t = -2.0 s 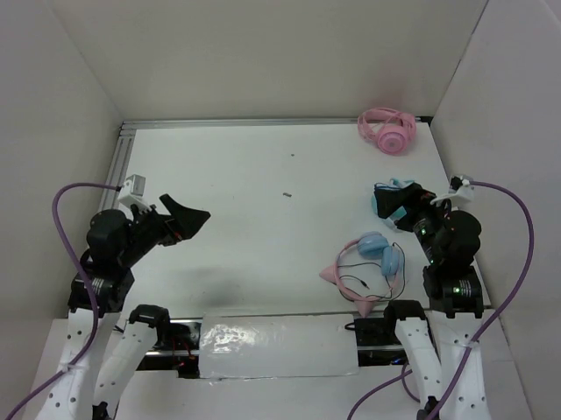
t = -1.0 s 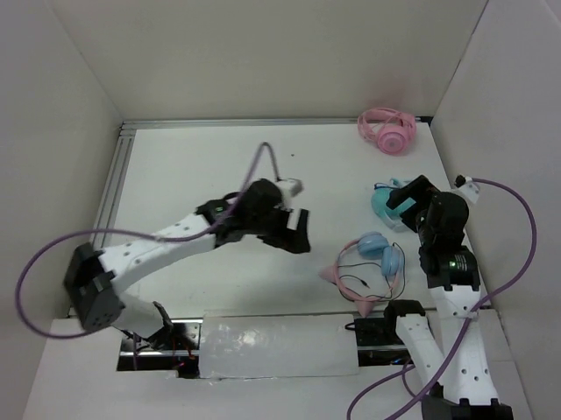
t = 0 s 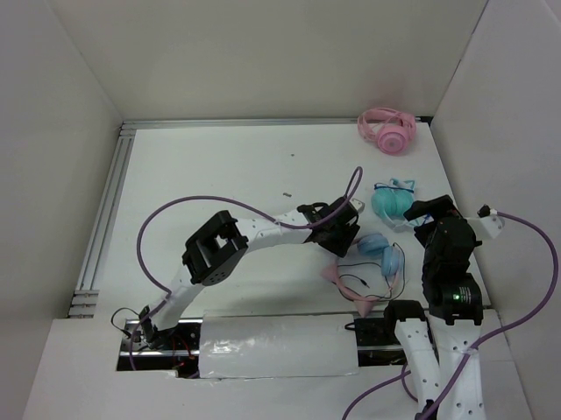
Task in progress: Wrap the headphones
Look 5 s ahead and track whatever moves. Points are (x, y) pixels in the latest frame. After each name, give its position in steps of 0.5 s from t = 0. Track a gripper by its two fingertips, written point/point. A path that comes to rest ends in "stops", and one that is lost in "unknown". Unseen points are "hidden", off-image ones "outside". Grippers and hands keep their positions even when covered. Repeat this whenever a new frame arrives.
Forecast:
pink and blue cat-ear headphones: (368, 270) (348, 250) (316, 214) (277, 196) (263, 195) (256, 196) (255, 200) (253, 207) (242, 214) (230, 216) (226, 208)
robot's left gripper: (331, 246)/(345, 254) (331, 248)/(333, 249) (278, 201)/(281, 201) (241, 189)/(243, 189) (228, 193)/(231, 193) (221, 196)/(223, 196) (222, 205)/(224, 204) (221, 212)/(224, 211) (206, 226)/(209, 225) (197, 229)/(199, 228) (191, 211)/(193, 209)
robot's right gripper: (417, 202)/(437, 228) (413, 203)/(435, 228) (376, 206)/(401, 212) (349, 213)/(371, 207) (314, 240)/(332, 222) (284, 236)/(309, 218) (283, 208)/(302, 193) (293, 199)/(293, 199) (315, 191)/(315, 191) (387, 149)/(387, 149) (372, 191)/(373, 192)

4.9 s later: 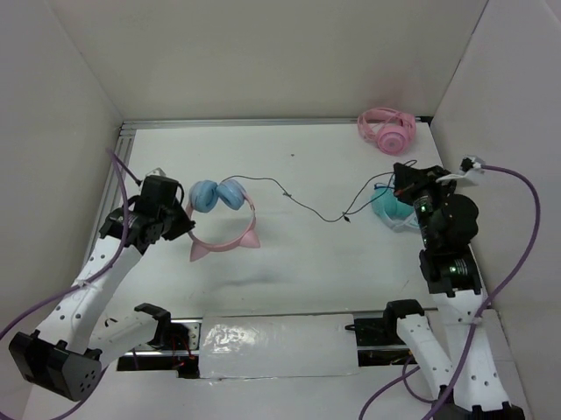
pink and blue cat-ear headphones: (223, 215) (236, 187) (243, 165) (244, 148) (249, 132) (247, 132) (253, 165) (270, 191) (280, 235) (296, 257) (301, 255)
robot's left gripper: (191, 226)/(193, 224) (199, 179)/(201, 179) (210, 163)/(212, 163) (208, 153)/(210, 153) (213, 139)/(215, 138) (212, 145)/(214, 143) (217, 171)/(219, 170) (241, 189)/(243, 189) (258, 211)/(260, 212) (264, 224)/(264, 224) (264, 227)/(268, 228)
robot's right gripper: (397, 163)/(397, 163) (335, 215)/(357, 218) (313, 220)/(337, 211) (287, 216)/(309, 201) (280, 206)/(282, 205) (278, 244)/(278, 244) (277, 255)/(277, 255) (308, 201)/(308, 201) (307, 178)/(307, 178) (331, 165)/(331, 165) (324, 174)/(324, 174)

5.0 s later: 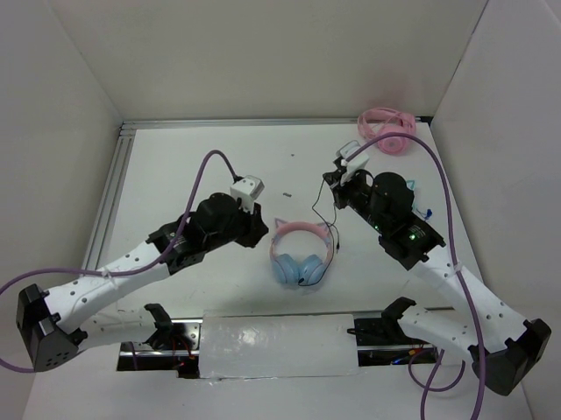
pink and blue cat-ear headphones: (301, 255) (301, 255) (302, 252) (299, 249) (288, 221) (283, 243) (281, 262) (286, 261) (294, 255) (270, 211) (252, 179)
robot's left gripper: (264, 227)/(268, 229) (254, 234)/(276, 240) (270, 240)/(281, 242) (275, 235)/(275, 235) (260, 197)/(260, 197) (259, 225)/(259, 225) (258, 236)/(258, 236) (263, 238)/(264, 238) (269, 235)/(269, 235) (243, 206)/(243, 206) (218, 182)/(219, 182)
robot's right gripper: (324, 174)/(324, 174) (328, 174)/(328, 174) (330, 173)/(330, 173) (330, 175)/(330, 175) (341, 181)/(341, 181) (337, 171)/(337, 171) (359, 150)/(359, 150) (340, 134)/(340, 134) (320, 134)/(320, 134) (316, 158)/(316, 158) (287, 222)/(287, 222)

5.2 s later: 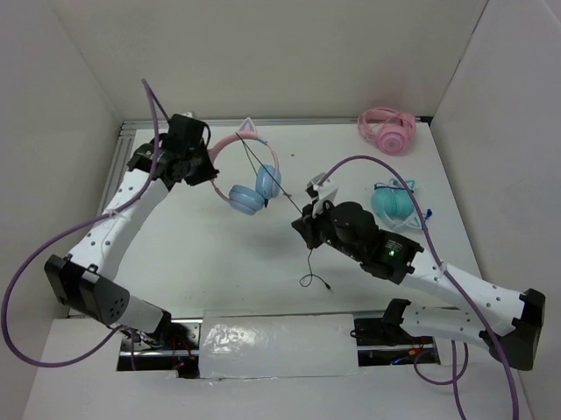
pink and blue cat-ear headphones: (247, 173) (237, 153) (246, 164) (260, 188) (285, 219) (291, 238) (287, 238) (286, 228) (287, 224) (286, 227) (288, 233)
robot's left gripper: (212, 174)/(212, 174) (207, 152)/(207, 152) (217, 150)/(217, 150) (237, 165)/(237, 165) (268, 204)/(269, 204) (279, 211)/(279, 211) (262, 216)/(262, 216) (262, 209)/(262, 209) (262, 201)/(262, 201) (261, 202)/(262, 202) (265, 209)/(265, 209)
robot's right gripper: (293, 224)/(293, 224) (281, 229)/(282, 228) (283, 219)/(284, 218) (291, 184)/(291, 184) (302, 171)/(302, 171) (318, 173)/(319, 172) (339, 158)/(339, 158) (333, 188)/(363, 183) (334, 223)/(357, 240) (336, 233)/(353, 255) (336, 229)/(336, 229)

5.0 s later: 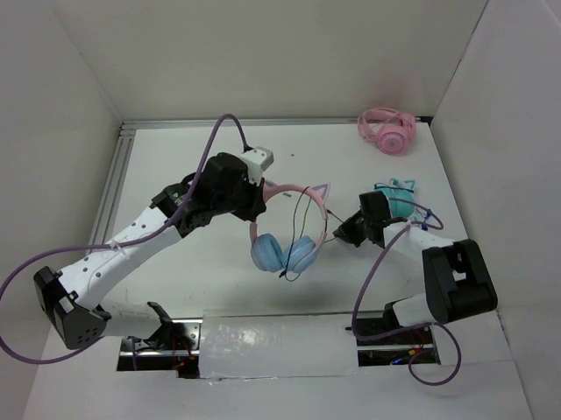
pink and blue cat-ear headphones: (288, 231) (296, 258) (300, 260) (298, 248) (301, 244) (309, 220) (314, 213) (332, 223) (369, 263) (385, 278) (389, 280)
robot's left gripper: (265, 207)/(265, 207) (276, 234)/(276, 234) (280, 236)/(280, 237) (277, 226)/(277, 226) (282, 223)/(282, 223) (288, 203)/(289, 203) (292, 197)/(292, 197) (301, 202)/(301, 202) (353, 236)/(353, 236) (376, 254)/(376, 255) (376, 246)/(384, 259)
robot's right gripper: (335, 233)/(335, 233) (345, 165)/(345, 165) (334, 172)/(334, 172) (303, 223)/(303, 223) (302, 253)/(302, 251) (304, 249)/(307, 233) (301, 246)/(314, 217) (331, 197)/(363, 188) (381, 187)/(411, 200) (381, 192)/(411, 205) (382, 192)/(411, 205)

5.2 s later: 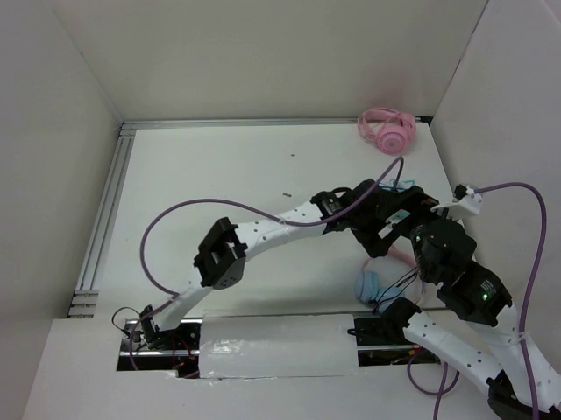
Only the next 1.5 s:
robot's left gripper: (369, 230)/(385, 253) (258, 217)/(286, 227) (191, 263)/(218, 249) (191, 270)/(219, 254)
robot's right gripper: (382, 190)/(411, 205) (378, 190)/(406, 207) (344, 204)/(373, 216) (342, 201)/(369, 214)

